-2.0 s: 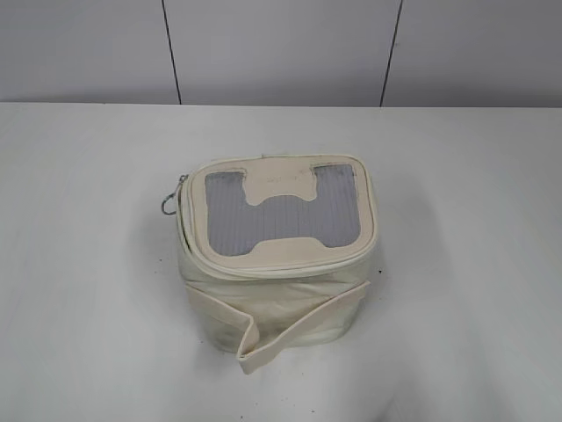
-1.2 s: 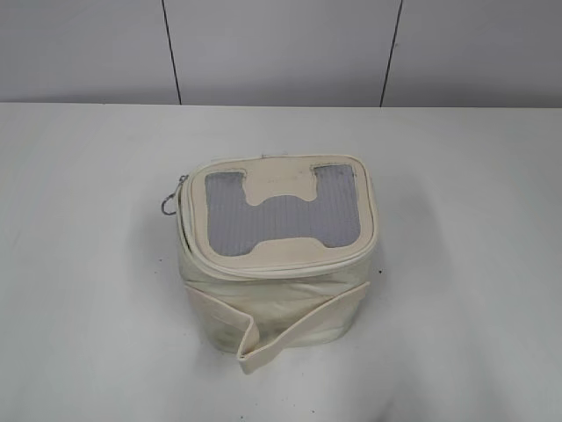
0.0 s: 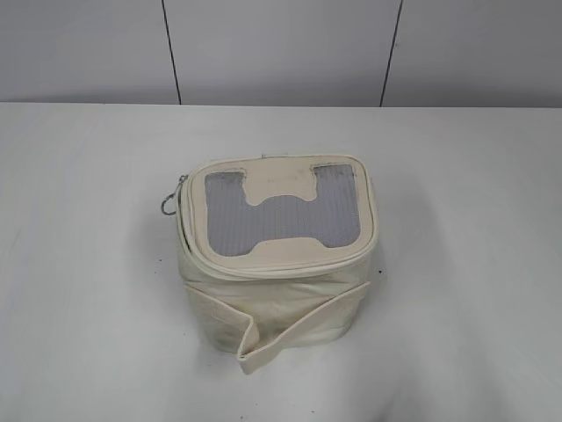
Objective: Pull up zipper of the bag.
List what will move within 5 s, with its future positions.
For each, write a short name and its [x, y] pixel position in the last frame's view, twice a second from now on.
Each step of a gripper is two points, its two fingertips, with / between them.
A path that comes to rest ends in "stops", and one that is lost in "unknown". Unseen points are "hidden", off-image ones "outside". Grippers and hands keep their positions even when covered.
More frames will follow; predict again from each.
metal ring zipper pull: [173, 198] [173, 198] [173, 198] [173, 198] [173, 198] [173, 198] [173, 198] [173, 198] [170, 194] [171, 187] [174, 185]
robot's left gripper: outside outside outside [17, 175]/[42, 170] [64, 173]/[89, 169] [125, 192]/[144, 195] [128, 191]/[147, 195] [127, 190]/[146, 194] [127, 189]/[146, 194] [129, 178]/[151, 186] [128, 178]/[151, 188]
robot's right gripper: outside outside outside outside [414, 75]/[450, 53] [310, 67]/[328, 54] [220, 136]/[237, 119] [228, 167]/[243, 150] [230, 181]/[243, 166] [235, 173]/[236, 171] [235, 173]/[236, 172]

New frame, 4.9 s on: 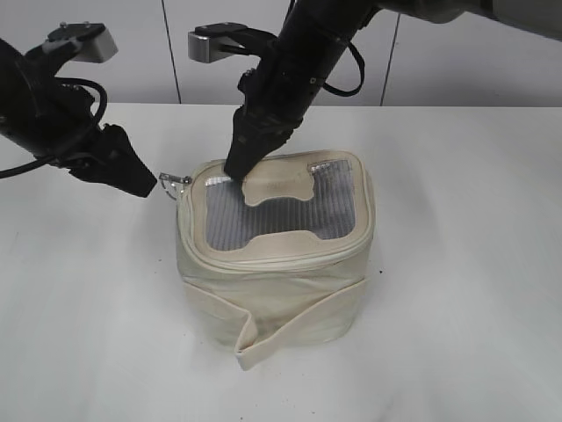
metal ring zipper pull: [174, 185] [175, 185] [176, 186] [174, 190] [169, 208] [175, 251] [198, 284] [265, 293] [297, 286] [283, 288] [285, 287]
robot's left gripper: [124, 176]/[148, 187] [143, 169]/[170, 174] [159, 182]/[172, 184] [162, 193]/[162, 193] [158, 216]/[158, 216] [163, 260]/[163, 260] [184, 286]/[184, 286] [275, 311]/[275, 311] [302, 305]/[304, 307] [225, 228]/[258, 261] [184, 155]/[221, 179]
robot's right gripper: [235, 173]/[237, 171] [235, 173]/[236, 172] [235, 172]/[236, 171] [236, 172]/[237, 171] [234, 160]/[236, 159] [236, 159]/[238, 158] [237, 159]/[238, 158] [236, 159]/[237, 158] [237, 159]/[238, 158] [229, 151]/[248, 141] [276, 94]/[305, 81]

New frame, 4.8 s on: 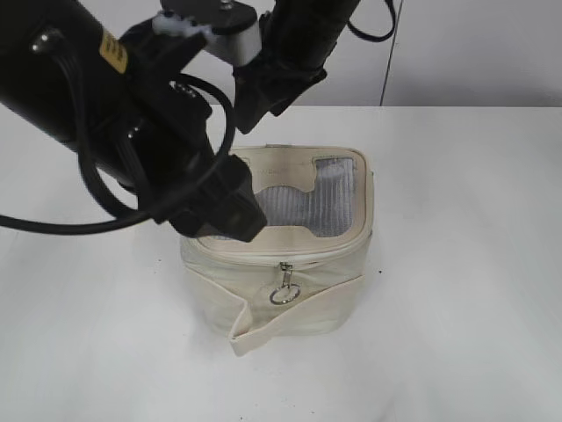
robot's left gripper: [218, 192]/[252, 224] [171, 111]/[208, 130] [244, 98]/[275, 114] [311, 132]/[335, 143] [326, 158]/[347, 166] [335, 162]/[339, 164] [330, 160]/[334, 162] stops
robot's right gripper: [243, 126]/[271, 112] [332, 64]/[363, 56] [416, 133]/[446, 129] [440, 185]/[472, 184] [433, 219]/[465, 220] [416, 210]/[445, 212] [396, 223]/[416, 216] [375, 217]/[391, 207] [357, 214]/[372, 204] [360, 198]/[360, 198] [384, 220]/[384, 220]

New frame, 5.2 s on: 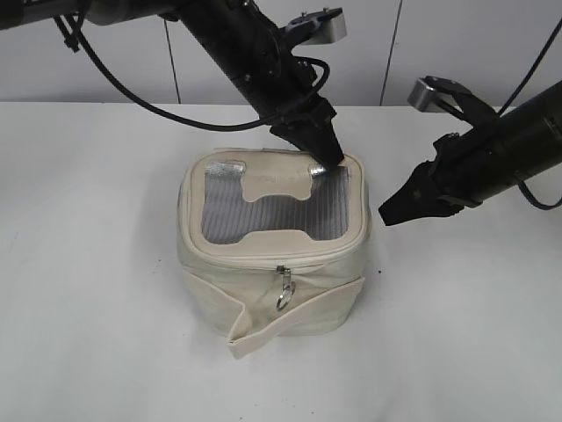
cream zippered bag: [274, 244] [274, 244] [274, 244] [274, 244] [274, 244] [274, 244] [273, 244] [268, 246] stops
metal ring zipper pull: [285, 288] [285, 288] [285, 288] [285, 288] [286, 290] [286, 292] [284, 294] [268, 294] [243, 295] [254, 299] [255, 298]
metal ring zipper pull: hidden hidden hidden hidden [376, 206] [377, 225] [357, 266] [295, 301] [242, 300] [269, 297] [271, 297]
robot's left gripper: [331, 161]/[334, 163] [331, 161]/[334, 163] [331, 161]/[334, 163] [331, 161]/[335, 163] [331, 161]/[334, 163] [331, 162]/[335, 163] [331, 164]/[335, 165] [331, 165]/[334, 166] [330, 172]/[333, 173] [326, 165]/[332, 167] [267, 87]/[287, 101]
robot's right gripper: [385, 216]/[386, 216] [372, 207]/[386, 196] [355, 215]/[368, 204] [356, 206]/[357, 206] [376, 229]/[377, 229] [395, 236]/[395, 236] [378, 286]/[378, 285] [291, 345]/[291, 344] [219, 343]/[222, 338] [265, 306]/[303, 267] [370, 192]/[415, 182]

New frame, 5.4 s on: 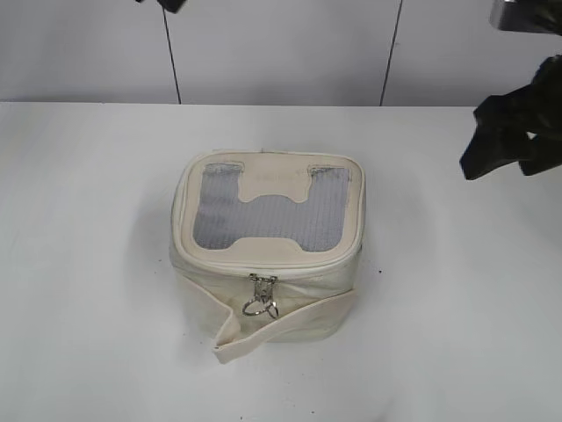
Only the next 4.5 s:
robot's right gripper: [473, 171]/[524, 168] outside outside outside outside stops

